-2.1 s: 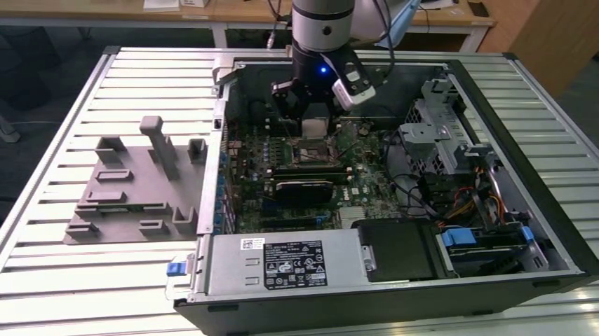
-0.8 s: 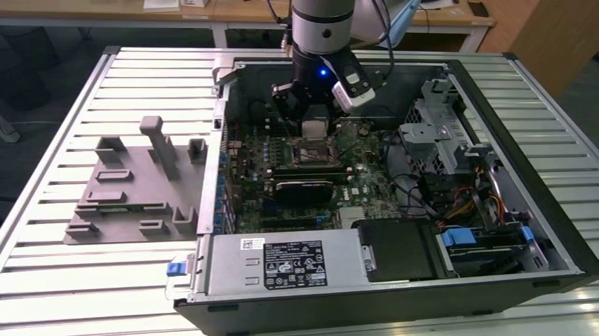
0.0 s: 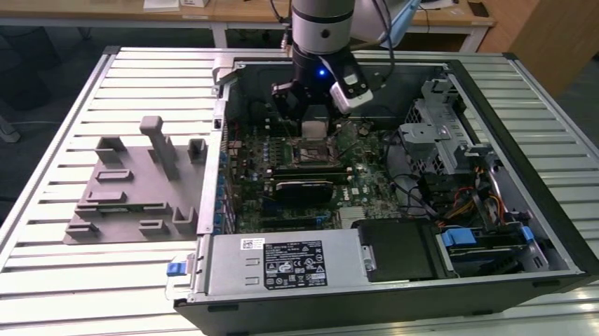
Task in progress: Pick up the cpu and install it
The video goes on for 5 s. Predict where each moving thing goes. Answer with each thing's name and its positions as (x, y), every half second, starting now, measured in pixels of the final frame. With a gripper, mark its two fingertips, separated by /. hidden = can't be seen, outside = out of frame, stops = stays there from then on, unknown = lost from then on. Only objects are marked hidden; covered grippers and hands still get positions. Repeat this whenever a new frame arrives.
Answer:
gripper: (325, 136)/(301, 137) (325, 137)/(301, 136) (325, 139)/(301, 136) (325, 140)/(302, 135) (325, 141)/(302, 135) (325, 142)/(302, 135) (324, 143)/(303, 134) (324, 145)/(304, 134) stops

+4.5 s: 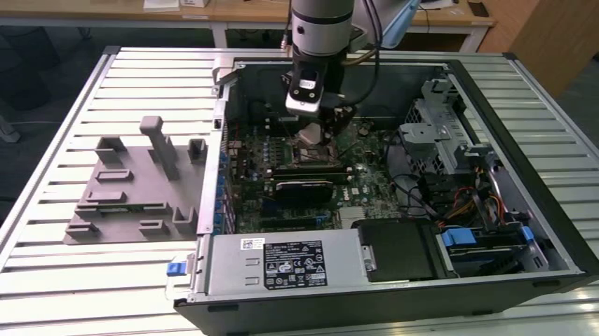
gripper: (322, 147)/(305, 134) (322, 148)/(305, 134) (320, 149)/(306, 134) (319, 150)/(307, 134) (318, 151)/(308, 134) (317, 151)/(308, 135) (316, 152)/(309, 135) stops

